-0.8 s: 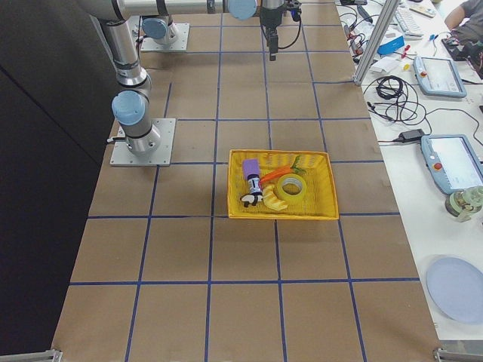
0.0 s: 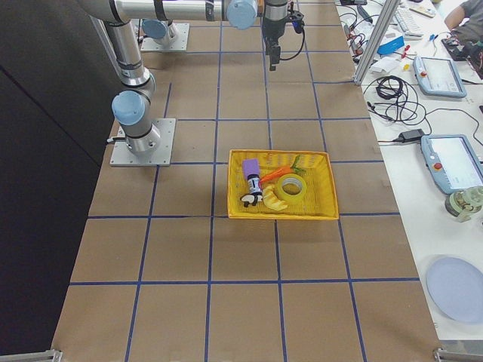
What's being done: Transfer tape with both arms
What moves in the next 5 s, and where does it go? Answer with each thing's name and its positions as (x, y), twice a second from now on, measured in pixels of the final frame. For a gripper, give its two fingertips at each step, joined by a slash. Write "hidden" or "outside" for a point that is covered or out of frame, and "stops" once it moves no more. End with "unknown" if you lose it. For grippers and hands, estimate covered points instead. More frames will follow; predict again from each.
yellow tape roll: (291, 188) (291, 188) (291, 188) (291, 188) (290, 188) (287, 188) (282, 167) (272, 107) (263, 85) (255, 80) (252, 79)
right gripper: (272, 71)/(272, 68) (284, 115)/(277, 105) (295, 160)/(281, 142) (297, 187)/(279, 166) (290, 189)/(275, 174) (286, 185)/(280, 176) (281, 161)/(279, 157) (272, 102)/(270, 98) (268, 78)/(267, 74) (266, 71)/(266, 67) (267, 69)/(267, 65)

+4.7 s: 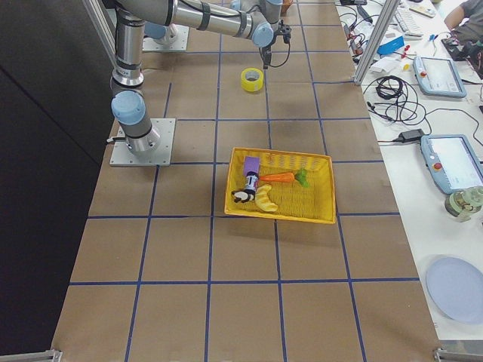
yellow tape roll: (252, 79) (252, 79) (252, 79) (253, 80) (256, 68) (258, 57) hidden hidden hidden hidden hidden
left gripper: outside outside (259, 75)/(256, 64) (255, 77)/(254, 71) (256, 65)/(256, 61) (258, 54)/(258, 50) outside outside outside outside outside

